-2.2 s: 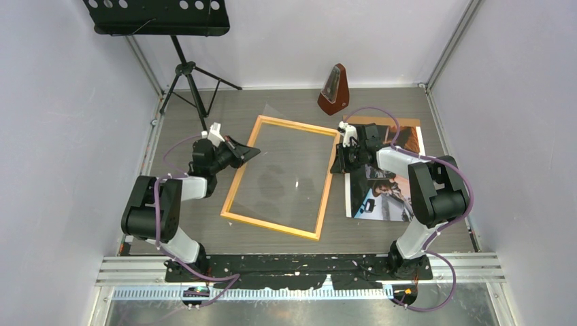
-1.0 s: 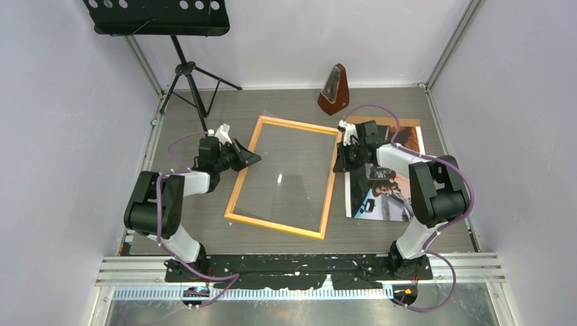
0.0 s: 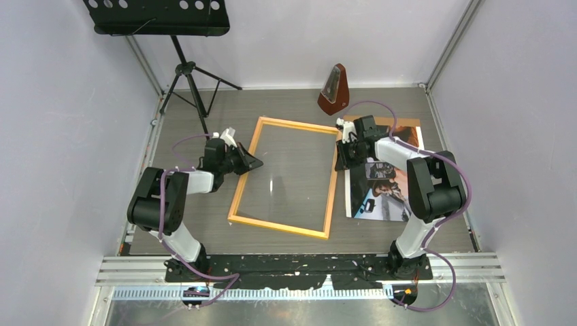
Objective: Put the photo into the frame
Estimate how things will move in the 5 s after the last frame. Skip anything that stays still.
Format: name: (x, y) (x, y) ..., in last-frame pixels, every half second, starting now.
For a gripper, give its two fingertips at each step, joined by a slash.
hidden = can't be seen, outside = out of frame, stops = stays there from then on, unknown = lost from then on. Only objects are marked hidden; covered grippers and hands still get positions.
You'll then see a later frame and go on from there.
robot's right gripper: (336, 169)/(338, 169) (336, 168)/(338, 168) (336, 165)/(338, 165) (336, 162)/(338, 161) (335, 161)/(338, 160) (334, 161)/(340, 159) (334, 162)/(342, 159) (334, 151)/(343, 147) (320, 156)/(328, 150) (308, 177)/(314, 169) (298, 181)/(304, 172)

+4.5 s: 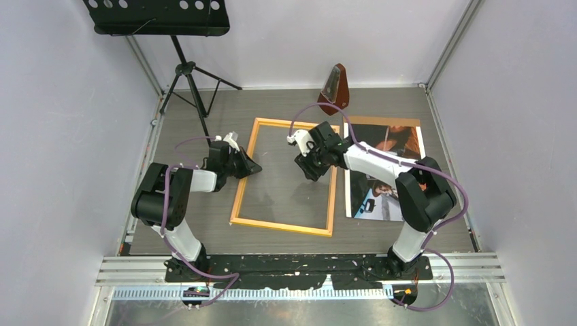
robot's left gripper: (260, 168)/(260, 168) (260, 168)/(260, 168) (260, 168)/(260, 168) (258, 169)/(262, 167) (251, 169)/(262, 166) (240, 165)/(256, 162) (235, 155)/(257, 154) (240, 171)/(258, 171) (246, 176)/(254, 175) (249, 180)/(250, 180) (247, 181)/(248, 181)
robot's right gripper: (307, 177)/(314, 169) (298, 181)/(303, 172) (296, 184)/(301, 175) (296, 183)/(301, 175) (296, 183)/(301, 175) (296, 182)/(301, 175) (298, 180)/(304, 172) (305, 165)/(318, 150) (331, 168)/(346, 156) (344, 168)/(360, 158) (359, 164)/(377, 157)

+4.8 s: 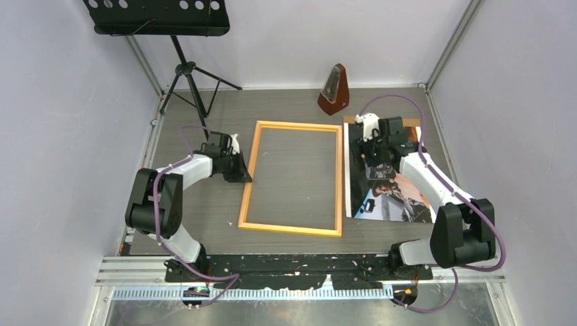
robot's left gripper: (248, 180)/(249, 180) (243, 183)/(244, 183) (237, 184)/(250, 179) (238, 172)/(256, 170) (261, 160)/(279, 169) (264, 165)/(281, 175) (274, 165)/(290, 175) (322, 156)/(337, 164) (340, 165)/(356, 172) stops
robot's right gripper: (355, 164)/(373, 155) (363, 165)/(381, 158) (379, 165)/(400, 160) (405, 181)/(430, 179) (414, 199)/(438, 199) (414, 202)/(434, 202) (424, 199)/(434, 199) (425, 198)/(433, 198) (431, 199)/(432, 199) (424, 198)/(441, 199) (420, 198)/(435, 199)

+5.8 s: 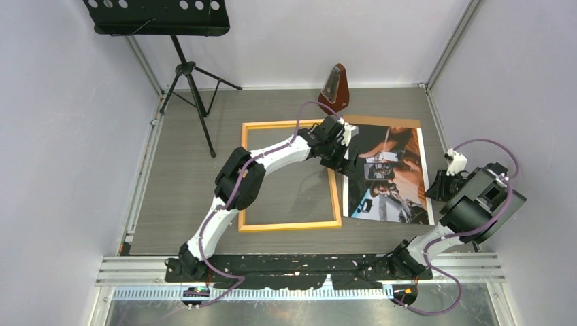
robot's left gripper: (338, 170)/(354, 177) (338, 170)/(354, 177) (337, 169)/(353, 176) (336, 161)/(353, 168) (345, 156)/(363, 158) (338, 158)/(356, 156) (336, 168)/(354, 168) (338, 171)/(355, 173) (341, 173)/(358, 175) stops
robot's right gripper: (425, 195)/(430, 195) (431, 198)/(431, 198) (437, 193)/(438, 193) (439, 182)/(440, 182) (412, 165)/(413, 165) (392, 171)/(399, 169) (406, 183)/(430, 182) (414, 192)/(435, 193) (415, 192)/(433, 192) (417, 189)/(429, 188) (428, 190)/(429, 190)

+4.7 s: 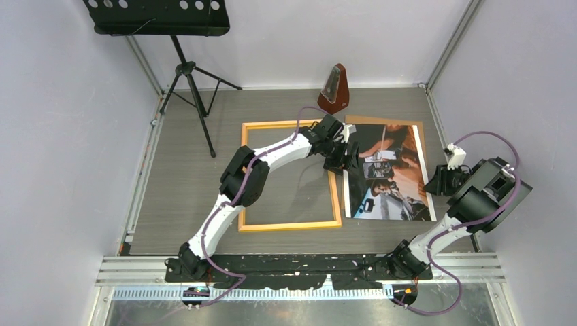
robot's left gripper: (344, 175)/(360, 176) (343, 175)/(360, 176) (344, 175)/(360, 177) (344, 175)/(360, 177) (343, 175)/(360, 177) (344, 175)/(361, 177) (352, 170)/(368, 169) (378, 178)/(394, 182) (382, 193)/(397, 200) (393, 200)/(403, 204) (400, 202)/(401, 203)
robot's right gripper: (423, 189)/(429, 188) (429, 192)/(430, 192) (434, 192)/(435, 192) (438, 185)/(439, 184) (427, 175)/(428, 175) (411, 180)/(412, 180) (405, 179)/(406, 179) stops

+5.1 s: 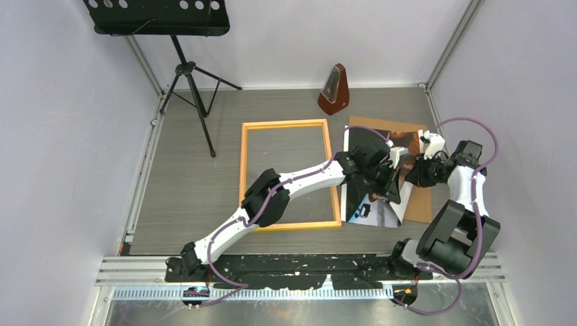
printed photo: (380, 176) (377, 170) (371, 159) (376, 164) (381, 169) stops
robot's left gripper: (400, 203)/(401, 203) (395, 193)/(396, 193) (392, 156)/(392, 156) (347, 136)/(347, 136) (316, 139)/(317, 139) (327, 156)/(345, 155) (344, 161)/(362, 163) (337, 164)/(356, 166) (330, 165)/(350, 169) (331, 165)/(351, 168) (337, 166)/(356, 167)
robot's right gripper: (405, 178)/(406, 178) (408, 170)/(424, 167) (414, 160)/(433, 159) (413, 158)/(430, 158) (406, 166)/(423, 167) (409, 181)/(429, 182) (413, 186)/(436, 187) (410, 189)/(433, 189) (411, 188)/(434, 188) (410, 184)/(432, 184) (406, 171)/(428, 170)

